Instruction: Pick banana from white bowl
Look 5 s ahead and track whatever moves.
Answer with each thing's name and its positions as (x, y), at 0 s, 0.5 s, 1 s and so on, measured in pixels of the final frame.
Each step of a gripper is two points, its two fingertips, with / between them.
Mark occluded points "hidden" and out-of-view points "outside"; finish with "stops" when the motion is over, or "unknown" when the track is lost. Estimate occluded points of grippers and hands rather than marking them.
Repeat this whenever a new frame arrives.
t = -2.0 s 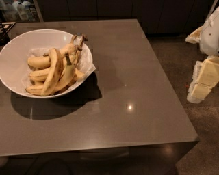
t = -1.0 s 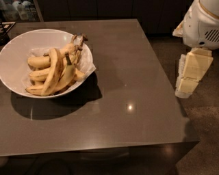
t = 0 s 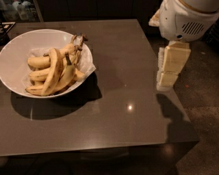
robot gripper: (163, 89)/(150, 24) (139, 77)/(114, 8) (123, 70)/(90, 2) (110, 64)/(73, 1) (98, 59)/(56, 0) (92, 57)/(46, 1) (86, 55)/(35, 2) (74, 52)/(37, 12) (70, 50)/(39, 18) (66, 48)/(42, 25) (65, 52)/(44, 33)

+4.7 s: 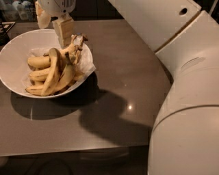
brown-spotted yellow banana: (53, 72) (53, 72) (53, 72) (53, 73) (52, 73) (50, 74) (49, 74) (46, 72) (43, 68) (43, 65) (46, 63)
green-stemmed yellow banana: (65, 78) (66, 78) (66, 79) (66, 79) (66, 79) (66, 83) (66, 86) stops
robot gripper: (65, 47)/(42, 27) (65, 55)/(45, 36) (66, 64)/(47, 45) (65, 65)/(45, 47) (64, 66)/(42, 48) (64, 73)/(42, 55) (62, 75)/(45, 61) (59, 73)/(47, 62) (58, 69)/(49, 59) (60, 67)/(51, 57) (63, 66)/(56, 53)

